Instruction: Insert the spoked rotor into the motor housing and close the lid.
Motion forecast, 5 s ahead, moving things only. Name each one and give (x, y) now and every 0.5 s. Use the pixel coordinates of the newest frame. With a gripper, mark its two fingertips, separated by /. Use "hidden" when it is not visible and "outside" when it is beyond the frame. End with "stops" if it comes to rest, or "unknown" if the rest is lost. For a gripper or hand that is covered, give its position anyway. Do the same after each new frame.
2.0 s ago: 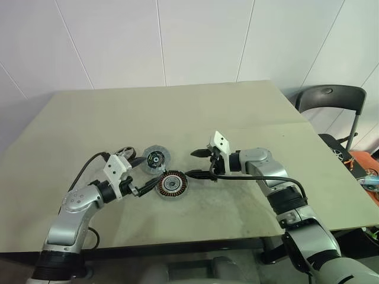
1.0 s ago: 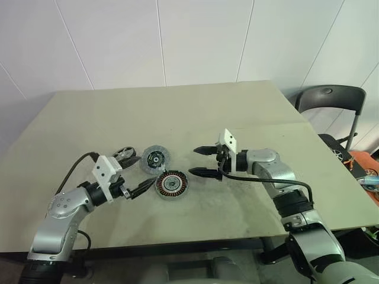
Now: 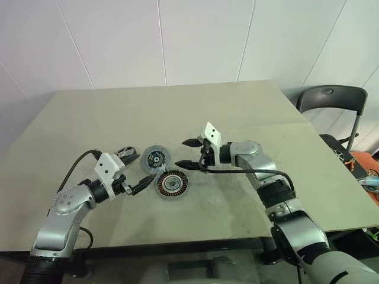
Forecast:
motor housing with copper coils: (172, 185) (172, 185) (172, 185) (177, 184) (186, 181) (187, 180) (185, 180) stops
round grey lid with circuit board: (156, 159) (156, 159) (156, 159) (161, 157) (170, 153) (171, 154) (169, 156) (169, 156) stops
small metal ring: hidden hidden (210, 153) (210, 153) (210, 153) (210, 153) hidden (207, 152) (206, 152) (205, 152) (193, 157)
left gripper: (140, 155)/(156, 175) (136, 156)/(152, 175) (132, 157)/(148, 175) (130, 157)/(147, 175) (131, 157)/(148, 175) (131, 157)/(148, 175) (132, 156)/(149, 174) stops
right gripper: (182, 143)/(175, 163) (179, 157)/(176, 178) (176, 172)/(177, 193) (178, 178)/(181, 198) (188, 177)/(191, 195) (183, 170)/(187, 190) (184, 158)/(185, 175) (204, 152)/(199, 158) (204, 151)/(200, 156) (204, 150)/(202, 154) (193, 155)/(191, 159)

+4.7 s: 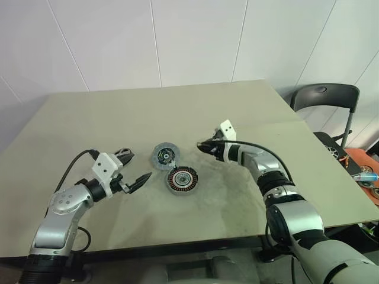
round grey lid with circuit board: (166, 156) (166, 156) (166, 156) (166, 156) (166, 156) (166, 156) (166, 156) (165, 156) (163, 158) (161, 160) (159, 163)
small metal ring: (200, 145) (189, 166) (182, 178) (182, 179) (183, 179) (183, 179) (182, 179) (182, 179) (183, 178) (185, 176) (186, 175)
right gripper: (199, 143)/(197, 147) (188, 163)/(186, 167) (182, 175)/(180, 179) (179, 171)/(177, 177) (177, 169)/(174, 176) (178, 175)/(176, 179) (178, 177)/(177, 181) (177, 173)/(176, 176) (177, 169)/(176, 171) (178, 167)/(176, 169) (179, 164)/(176, 167)

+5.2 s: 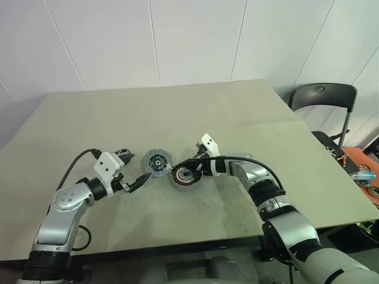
spoked rotor: (120, 158) (120, 158) (120, 158) (121, 158) (124, 157) (123, 157) (125, 155) (124, 135) (150, 139) (183, 150) (188, 164)
left gripper: (135, 154)/(152, 173) (135, 154)/(152, 172) (136, 153)/(154, 171) (138, 162)/(155, 171) (130, 167)/(144, 164) (125, 154)/(130, 154) (123, 156)/(126, 156) (120, 139)/(123, 139) (145, 142)/(147, 143) (176, 152)/(178, 154) (181, 165)/(183, 167)
right gripper: (178, 164)/(175, 166) (181, 169)/(179, 172) (180, 174)/(179, 177) (176, 164)/(175, 166) (178, 155)/(177, 157) (178, 155)/(177, 157) (179, 156)/(178, 158) (185, 156)/(184, 159) (198, 160)/(198, 163) (213, 165)/(212, 167) (212, 166)/(211, 169)

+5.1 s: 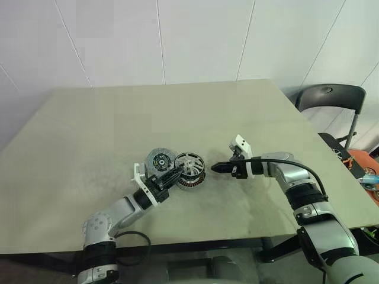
motor housing with copper coils: (189, 176) (189, 176) (189, 177) (189, 177) (189, 181) (189, 183) stops
round grey lid with circuit board: (161, 162) (161, 162) (162, 162) (164, 162) (178, 156) (187, 155) stops
spoked rotor: (189, 166) (189, 167) (189, 171) (188, 175) (189, 179) (189, 181) stops
left gripper: (182, 166)/(184, 169) (182, 168)/(184, 170) (182, 168)/(184, 170) (182, 166)/(184, 169) (172, 156)/(179, 160) (157, 140)/(173, 146) (152, 135)/(171, 141) (153, 138)/(171, 147) (149, 141)/(167, 153) stops
right gripper: (211, 166)/(211, 169) (211, 167)/(210, 169) (210, 167)/(210, 169) (210, 167)/(210, 170) (198, 170)/(197, 172) (183, 173)/(182, 176) (180, 180)/(180, 183) (189, 177)/(189, 187) (199, 178)/(200, 198) (192, 180)/(194, 203) (189, 180)/(192, 200)

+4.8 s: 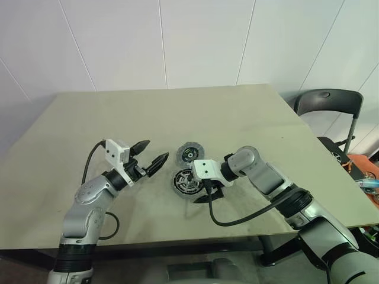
motor housing with copper coils: (188, 184) (185, 184) (183, 182) (180, 180) (181, 182) (183, 182) (185, 179) (182, 177) (185, 172) (189, 169) (192, 175)
round grey lid with circuit board: (190, 155) (187, 156) (188, 156) (189, 156) (189, 153) (191, 153) (192, 157) (199, 159) (212, 166) (219, 170) (223, 175)
spoked rotor: (188, 182) (185, 182) (182, 180) (180, 178) (181, 180) (183, 180) (185, 176) (183, 174) (186, 170) (189, 167) (193, 173)
right gripper: (191, 180)/(194, 202) (187, 179)/(189, 196) (183, 177)/(183, 195) (179, 174)/(177, 195) (185, 171)/(184, 193) (195, 171)/(196, 194) (193, 172)/(195, 194) (192, 169)/(195, 188) (190, 166)/(193, 183) (189, 165)/(192, 182) (196, 170)/(199, 188)

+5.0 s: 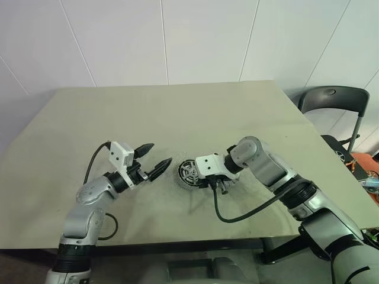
motor housing with copper coils: (192, 175) (189, 178) (190, 179) (189, 179) (188, 179) (188, 179) (188, 179) (188, 179) (186, 179) (184, 180) (182, 180)
round grey lid with circuit board: (223, 175) (221, 171) (222, 169) (220, 169) (218, 165) (217, 164) (208, 162) (191, 173) (186, 176) (184, 177) (181, 177)
left gripper: (154, 144)/(172, 158) (149, 161)/(165, 176) (147, 174)/(161, 189) (149, 172)/(163, 189) (154, 168)/(169, 184) (155, 166)/(169, 183) (156, 166)/(170, 182) (159, 161)/(174, 178) (157, 158)/(173, 175) (153, 161)/(169, 178) (150, 164)/(165, 180)
right gripper: (196, 170)/(199, 188) (191, 173)/(195, 190) (204, 135)/(203, 143) (229, 158)/(230, 161) (226, 169)/(227, 172) (225, 166)/(225, 169) (214, 158)/(214, 161) (195, 168)/(194, 171) (185, 166)/(183, 175) (185, 165)/(179, 180) (184, 165)/(176, 182)

